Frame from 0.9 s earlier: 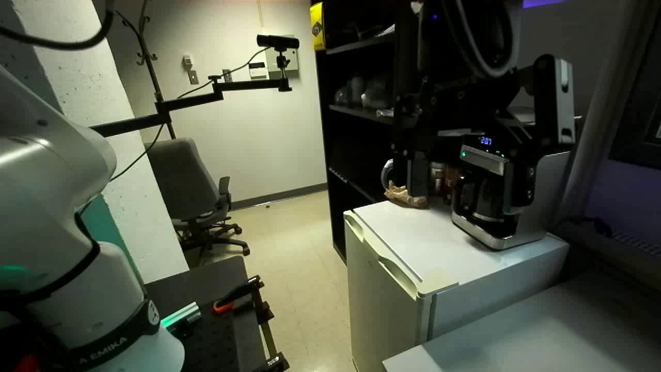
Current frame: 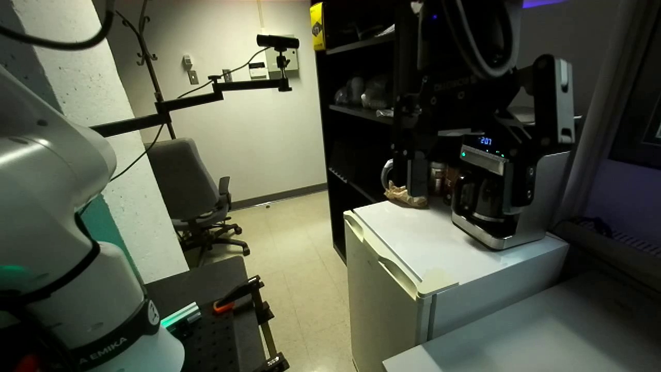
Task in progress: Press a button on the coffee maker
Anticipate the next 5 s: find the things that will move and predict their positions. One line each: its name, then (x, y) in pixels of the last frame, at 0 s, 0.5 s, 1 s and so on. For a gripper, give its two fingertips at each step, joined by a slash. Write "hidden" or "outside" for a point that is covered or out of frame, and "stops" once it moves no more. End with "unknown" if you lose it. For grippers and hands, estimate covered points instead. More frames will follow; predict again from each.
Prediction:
gripper: (514, 216)/(423, 201) (550, 182)/(453, 180) (565, 145)/(492, 155) (542, 170)/(521, 174) (527, 174)/(526, 175) (515, 168)/(514, 168) (506, 165)/(505, 165) (500, 162)/(500, 162) (500, 161)/(499, 162) (500, 162)/(500, 162) (495, 167)/(494, 167)

